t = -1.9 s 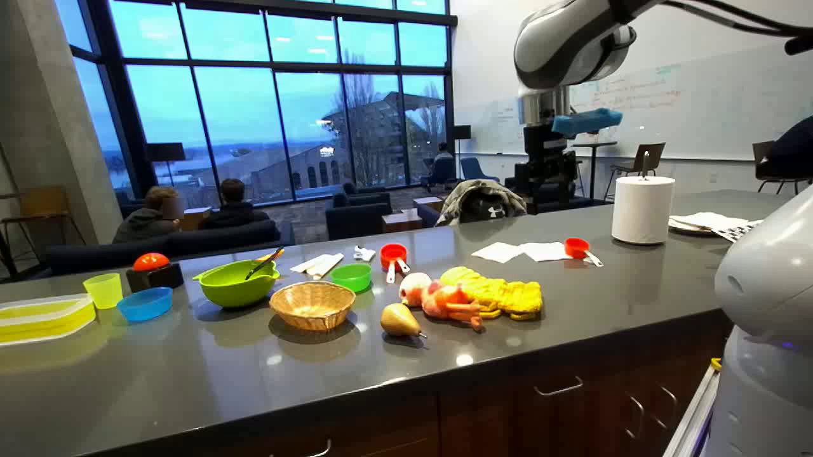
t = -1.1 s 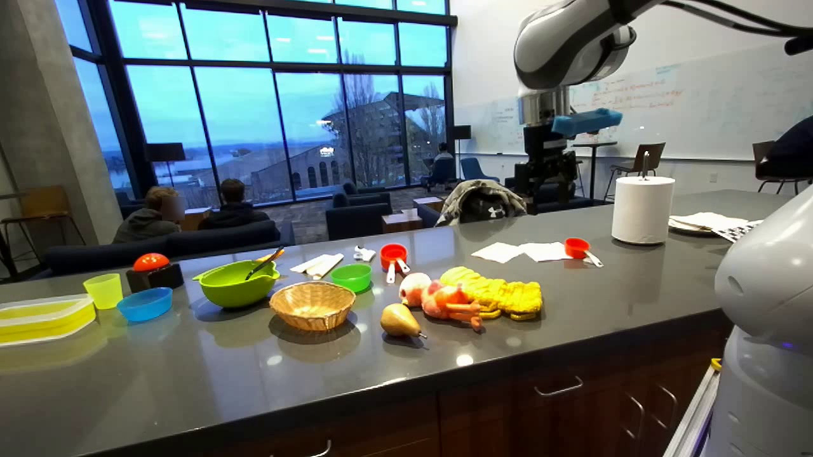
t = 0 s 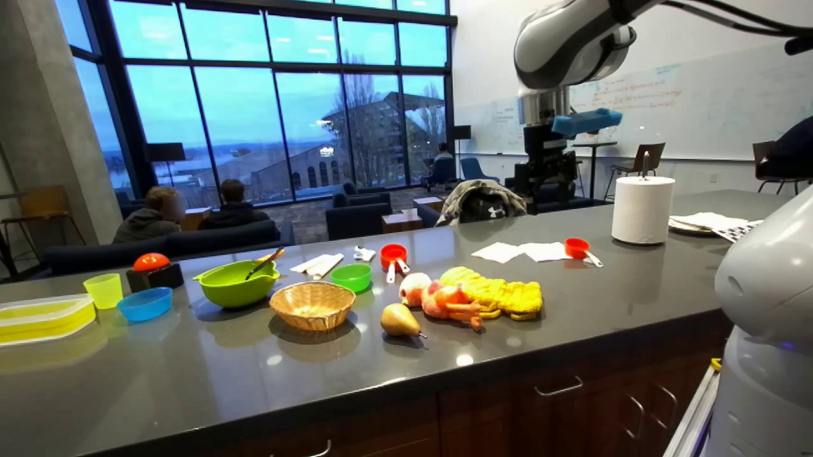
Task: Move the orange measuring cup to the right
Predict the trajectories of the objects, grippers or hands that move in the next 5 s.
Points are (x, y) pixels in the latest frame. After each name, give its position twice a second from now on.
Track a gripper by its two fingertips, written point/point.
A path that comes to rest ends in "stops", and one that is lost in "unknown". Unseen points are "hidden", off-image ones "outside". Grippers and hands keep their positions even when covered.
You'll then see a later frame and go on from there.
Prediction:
gripper: (561, 206)/(532, 217) (532, 208)/(506, 220) (475, 209)/(445, 219) (418, 204)/(377, 212) (418, 204)/(377, 212) (418, 204)/(377, 212) (416, 210)/(376, 219) (400, 214)/(362, 223) (394, 217)/(360, 226) (403, 206)/(371, 214) (409, 207)/(379, 215)

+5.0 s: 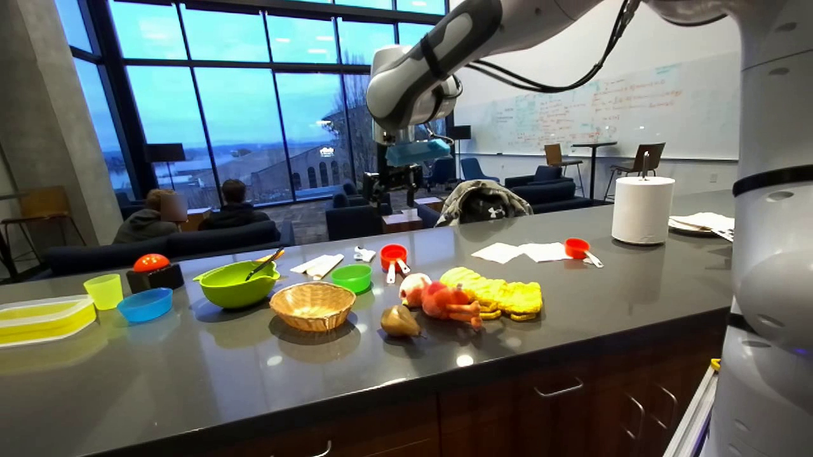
gripper: (409, 207)/(379, 215) (409, 208)/(379, 217) (404, 216)/(374, 225) (410, 219)/(383, 230) (412, 229)/(387, 240) (411, 236)/(387, 248) (415, 239)/(391, 251) (411, 249)/(388, 262) (413, 251)/(389, 263) stops

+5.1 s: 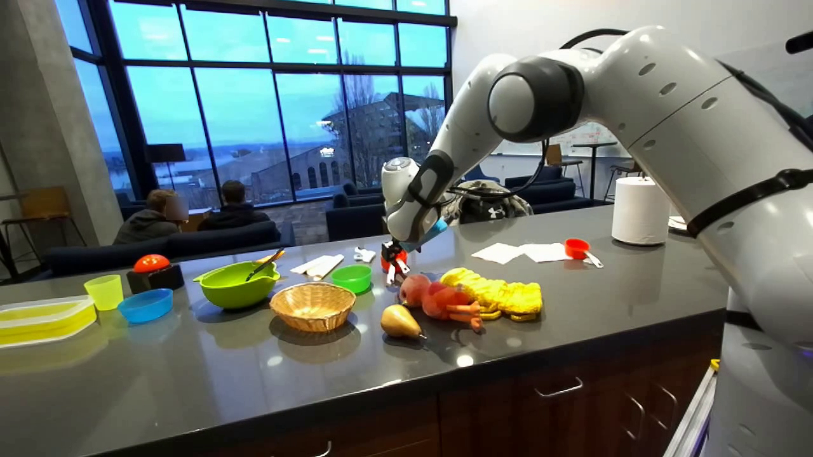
orange measuring cup: (394, 256) (394, 257) (391, 258) (390, 258) (390, 251) (381, 231) (412, 217) (444, 213) (475, 210) (491, 200) (519, 207)
gripper: (417, 251)/(395, 264) (418, 255)/(397, 269) (414, 261)/(405, 266) (409, 261)/(408, 262) (403, 258)/(403, 258) (393, 240)/(392, 240) (425, 225)/(424, 226) (461, 226)/(460, 227) (488, 223)/(488, 223) (507, 209)/(506, 210) (538, 211)/(537, 212)

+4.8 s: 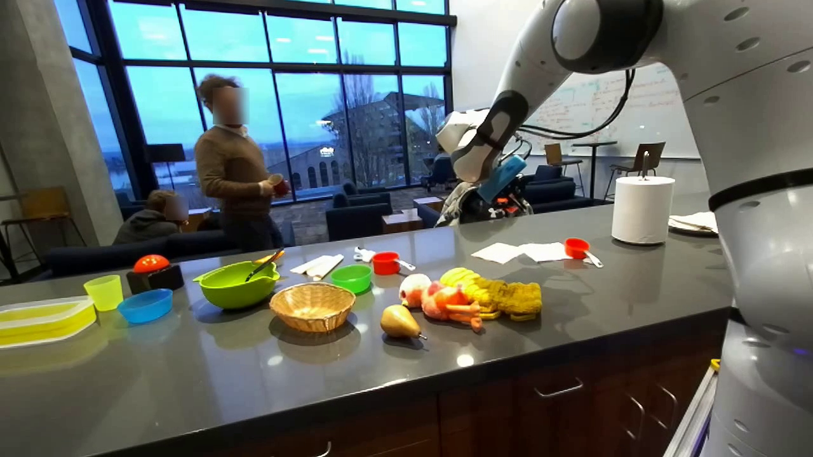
orange measuring cup: (504, 202) (542, 215) (562, 224) (569, 227) (564, 224) (554, 218) (548, 215) (555, 215) (564, 217) (576, 222) (583, 232)
gripper: (524, 209)/(523, 209) (559, 219)/(558, 220) (577, 227)/(576, 228) (583, 231)/(582, 232) (584, 227)/(583, 228) (563, 220)/(562, 221) (559, 218)/(558, 219) (562, 219)/(561, 220) (577, 220)/(576, 221) (589, 225)/(589, 226) (596, 221)/(590, 229)

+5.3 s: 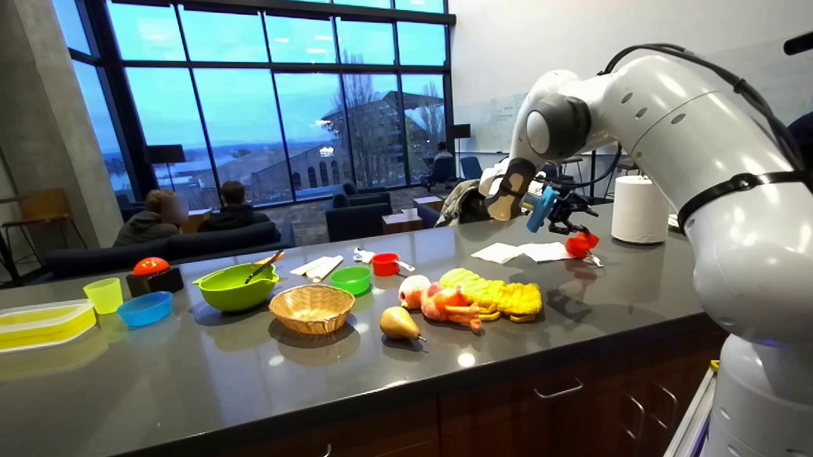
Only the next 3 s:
orange measuring cup: (586, 239) (583, 237) (589, 241) (612, 264) stops
gripper: (597, 215)/(587, 230) (596, 208)/(580, 231) (586, 207)/(570, 230) (572, 208)/(555, 229) (552, 200)/(530, 218) (531, 184)/(505, 198) (518, 208)/(492, 216)

